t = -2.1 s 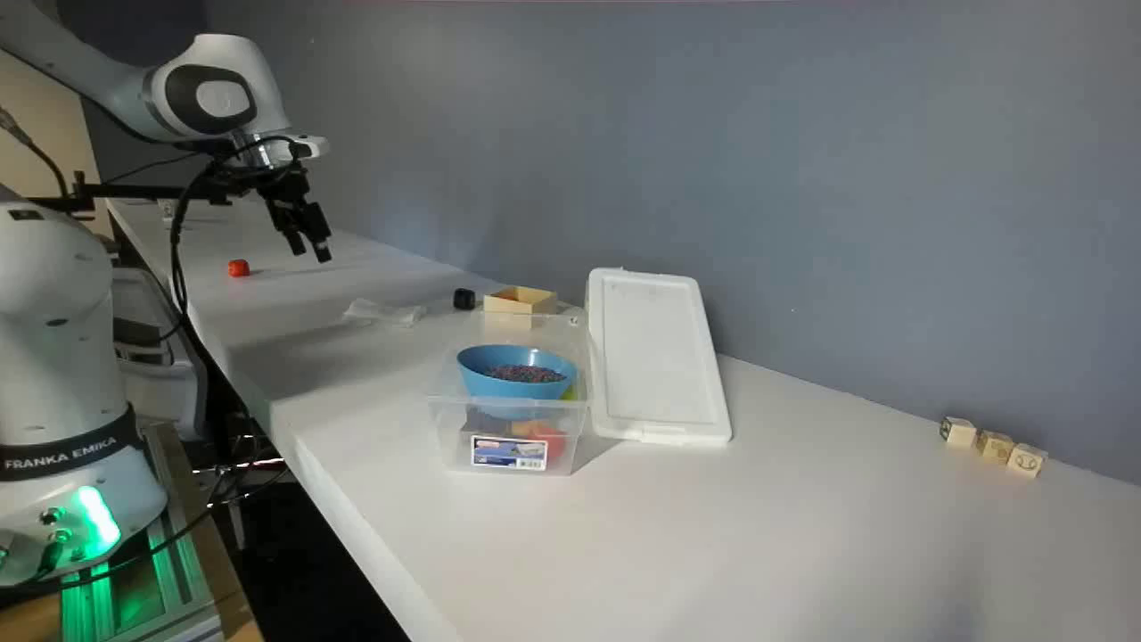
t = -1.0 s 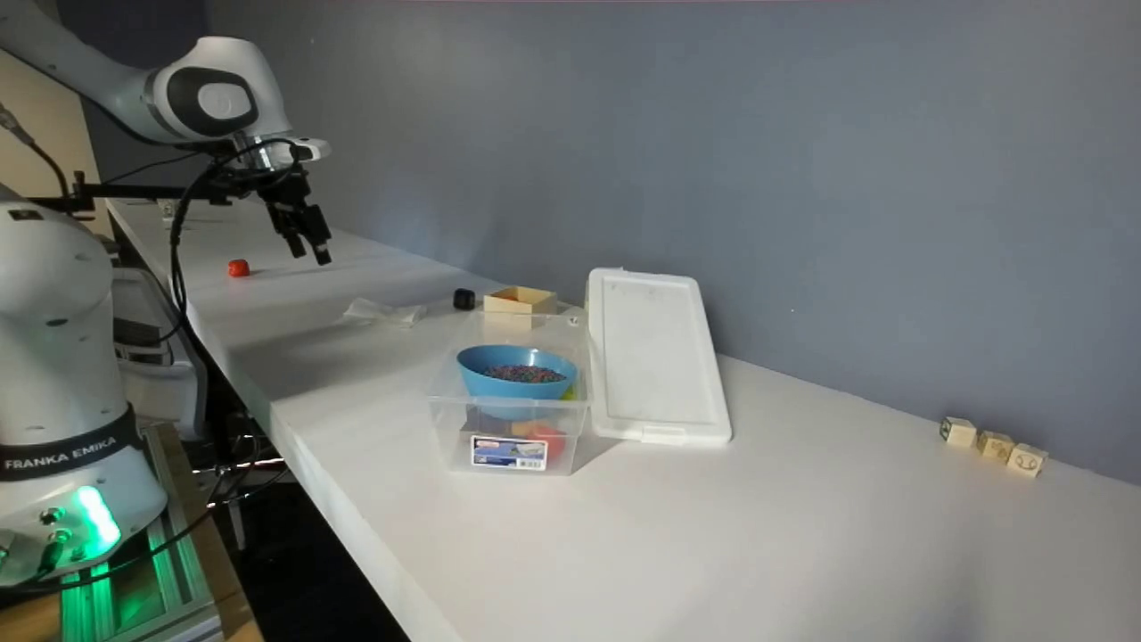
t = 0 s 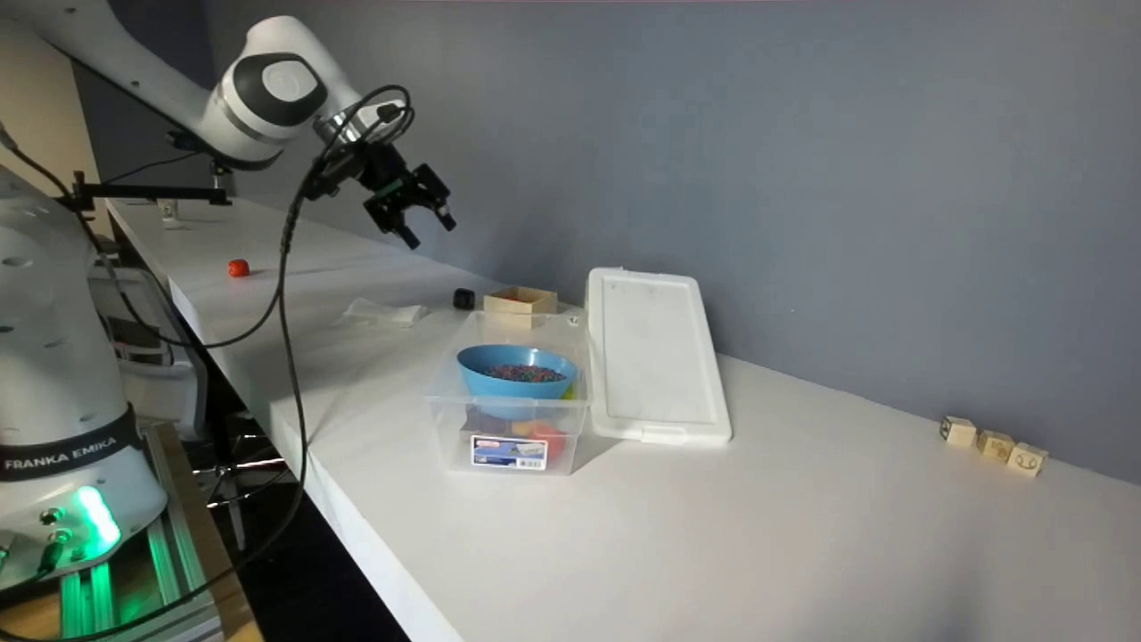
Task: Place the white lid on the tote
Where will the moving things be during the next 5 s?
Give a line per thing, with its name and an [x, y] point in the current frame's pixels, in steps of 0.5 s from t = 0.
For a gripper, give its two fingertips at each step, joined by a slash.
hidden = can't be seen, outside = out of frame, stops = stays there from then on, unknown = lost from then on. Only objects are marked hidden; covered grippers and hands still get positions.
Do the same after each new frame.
white plastic lid: [653, 355] [653, 355] [653, 355] [653, 355] [653, 355] [653, 355] [653, 355] [654, 356] [654, 357] [630, 318] [603, 273]
gripper: [452, 227]/[419, 245] [546, 218]/[511, 247] [563, 217]/[529, 245] [575, 208]/[550, 239] [565, 245]/[543, 271] [574, 242]/[556, 266] [596, 246]/[583, 272] [607, 260]/[596, 283] [605, 263]/[602, 274] [602, 256]/[601, 263] [570, 188]/[571, 197]

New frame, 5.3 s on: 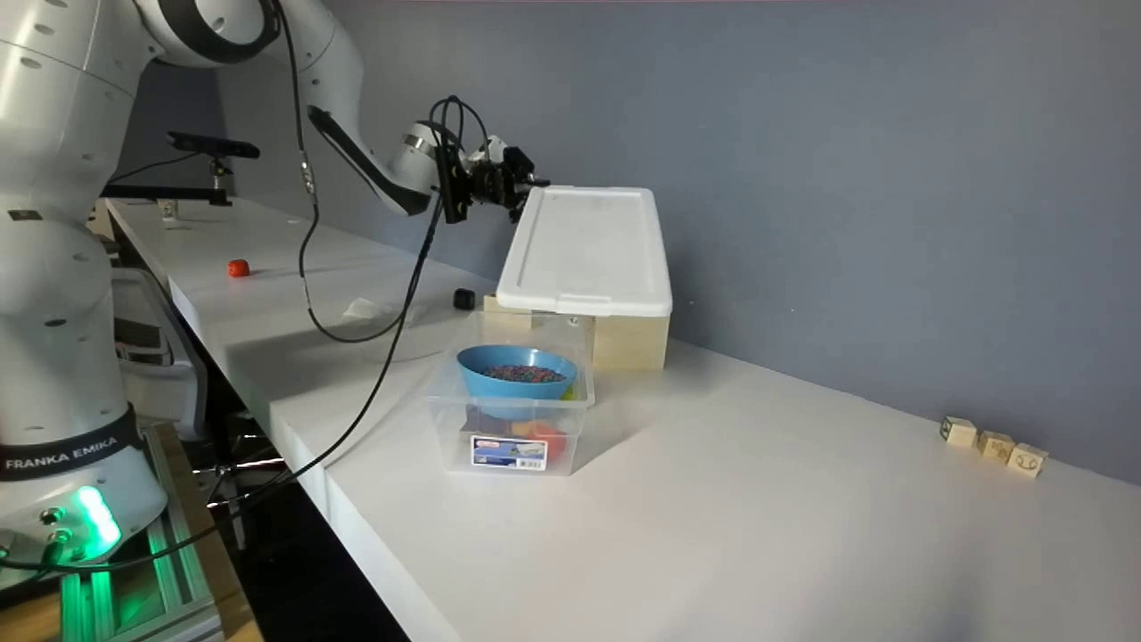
white plastic lid: [588, 250] [574, 274] [560, 298] [557, 306] [533, 302] [522, 316] [520, 327] [519, 336] [519, 341] stops
gripper: [546, 182]/[547, 192] [536, 211]/[535, 221] [520, 236]/[520, 245] [516, 240]/[516, 249] [497, 243]/[498, 252] [490, 254]/[491, 264] [490, 265]/[491, 274] [490, 272]/[491, 281] [489, 281]/[490, 290] [489, 288]/[490, 297] [489, 279]/[491, 301]

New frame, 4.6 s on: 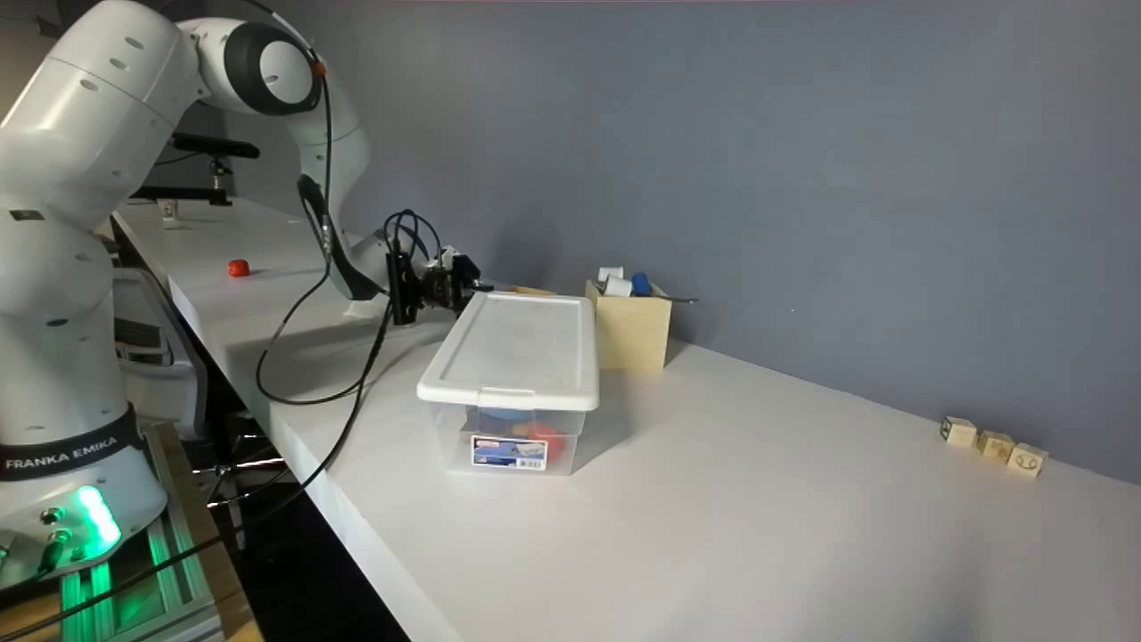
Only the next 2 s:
gripper: [489, 288]/[490, 297] [488, 275]/[491, 303] [483, 258]/[489, 303] [481, 251]/[483, 290] [503, 210]/[504, 246]

